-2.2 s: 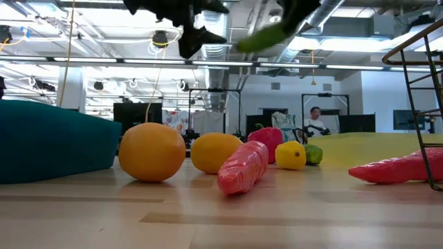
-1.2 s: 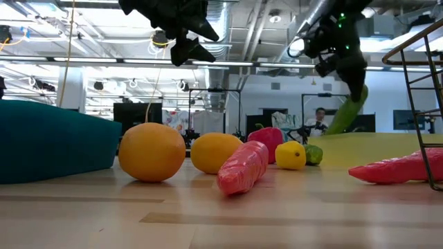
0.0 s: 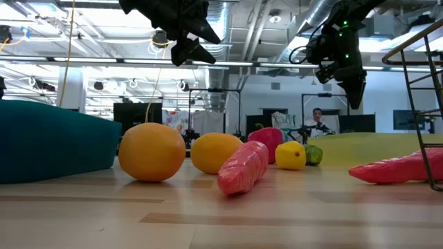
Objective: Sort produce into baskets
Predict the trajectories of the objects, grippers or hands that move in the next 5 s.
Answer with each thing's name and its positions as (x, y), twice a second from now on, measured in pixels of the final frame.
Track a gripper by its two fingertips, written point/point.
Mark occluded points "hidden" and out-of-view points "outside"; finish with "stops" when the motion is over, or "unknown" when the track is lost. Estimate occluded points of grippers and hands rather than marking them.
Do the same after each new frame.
robot's right gripper: (354, 109)/(357, 109) (322, 89)/(324, 92) (291, 86)/(298, 92) (295, 112)/(305, 116) (302, 122)/(310, 125) (307, 140)/(312, 139) (304, 151)/(311, 150) (302, 143)/(308, 145) (301, 142)/(308, 145) (300, 142)/(309, 145) (286, 139)/(303, 145)

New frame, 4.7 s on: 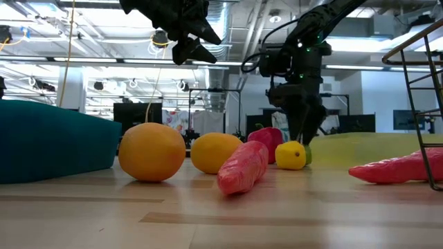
green cucumber: (300, 155) (301, 155) (305, 155) (307, 148) (315, 132) (342, 119) hidden hidden hidden hidden hidden
robot's left gripper: (216, 61)/(220, 45) (216, 61)/(220, 45) (216, 61)/(220, 45) (216, 61)/(219, 45) (216, 61)/(219, 45) (215, 63)/(219, 49) (215, 64)/(220, 50) (214, 65)/(221, 53) (210, 67)/(220, 57) (212, 68)/(223, 53) (231, 107)/(247, 97)
robot's right gripper: (294, 141)/(306, 145) (287, 142)/(304, 146) (291, 149)/(307, 151) (297, 156)/(307, 156) (302, 125)/(308, 127) (330, 108)/(337, 108) (353, 123)/(360, 122) stops

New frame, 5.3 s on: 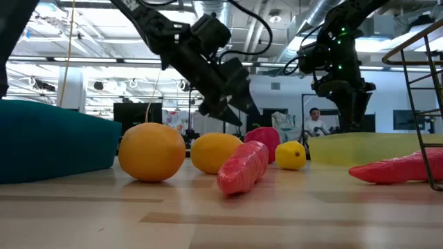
red bell pepper: (262, 145) (262, 145) (262, 145) (261, 141) (240, 113) (167, 52) (74, 66) (44, 80) (26, 95) hidden hidden
robot's left gripper: (240, 124)/(257, 118) (245, 130)/(263, 127) (254, 135)/(273, 132) (262, 146)/(281, 147) (252, 120)/(266, 119) (183, 60)/(191, 48) (95, 85)/(103, 67) (44, 101)/(49, 92) (42, 113)/(40, 111) (37, 116)/(32, 115) (32, 117)/(24, 115)
robot's right gripper: (349, 124)/(360, 122) (344, 124)/(355, 123) (344, 124)/(354, 123) (343, 124)/(353, 122) (343, 124)/(353, 122) (341, 124)/(351, 123) (340, 124)/(350, 123) (340, 124)/(350, 123) (340, 124)/(350, 123) (340, 124)/(350, 123) (319, 103)/(330, 103)

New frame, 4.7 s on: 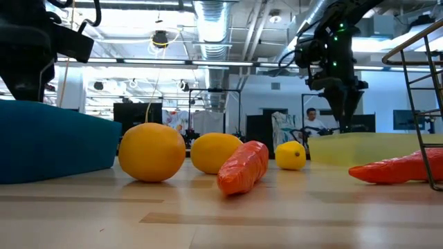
small yellow lemon: (291, 156) (291, 156) (291, 156) (291, 156) (291, 156) (291, 156) (291, 156) (292, 156) (292, 156) (291, 133) hidden
robot's left gripper: (37, 116)/(31, 115) (32, 117)/(25, 114) (34, 117)/(27, 114) (34, 117)/(27, 114) (34, 117)/(28, 114) (34, 117)/(28, 114) (39, 117)/(33, 113) (43, 116)/(39, 113) (46, 116)/(43, 112) (61, 107)/(62, 98) (118, 70)/(123, 43)
robot's right gripper: (339, 121)/(349, 120) (307, 96)/(318, 100) (277, 78)/(285, 89) (283, 91)/(288, 102) (291, 110)/(306, 120) (286, 109)/(303, 118) (284, 145)/(303, 149) (283, 154)/(301, 157) (288, 155)/(298, 156) (287, 134)/(296, 137) (301, 56)/(304, 71)

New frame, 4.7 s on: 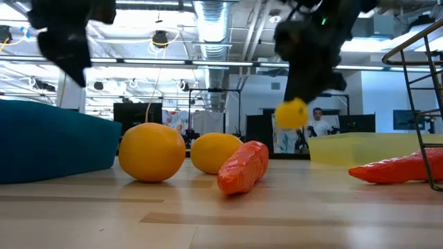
red-orange carrot: (243, 167) (243, 167) (243, 167) (243, 167) (243, 167) (243, 167) (243, 168) (234, 158) (213, 103) hidden hidden
round orange: (152, 152) (152, 152) (152, 152) (152, 152) (152, 152) (152, 152) (146, 152) (139, 152) stops
robot's left gripper: (82, 89)/(85, 72) (140, 58)/(149, 23) (190, 56)/outside (225, 94)/(282, 36) (209, 147)/(275, 116) (214, 146)/(275, 122) (221, 182)/(287, 164) (237, 177)/(260, 172) (231, 136)/(248, 128) (165, 14)/outside outside
robot's right gripper: (287, 105)/(295, 112) (333, 9)/(330, 31) outside outside outside outside outside (418, 10)/(387, 44) (398, 22)/(375, 52) stops

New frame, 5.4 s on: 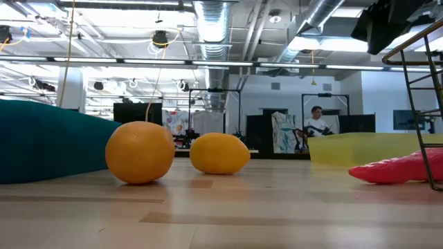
robot's left gripper: outside outside outside outside outside outside (17, 26)/outside (25, 27)/outside (30, 29)/outside stops
robot's right gripper: (396, 22)/(374, 52) (373, 37)/(351, 58) (376, 56)/(351, 70) (394, 59)/(365, 75) (407, 101)/(368, 112) (422, 126)/(377, 132) (431, 117)/(377, 129) outside/(394, 151) outside/(401, 152) outside/(389, 149) outside/(386, 148)

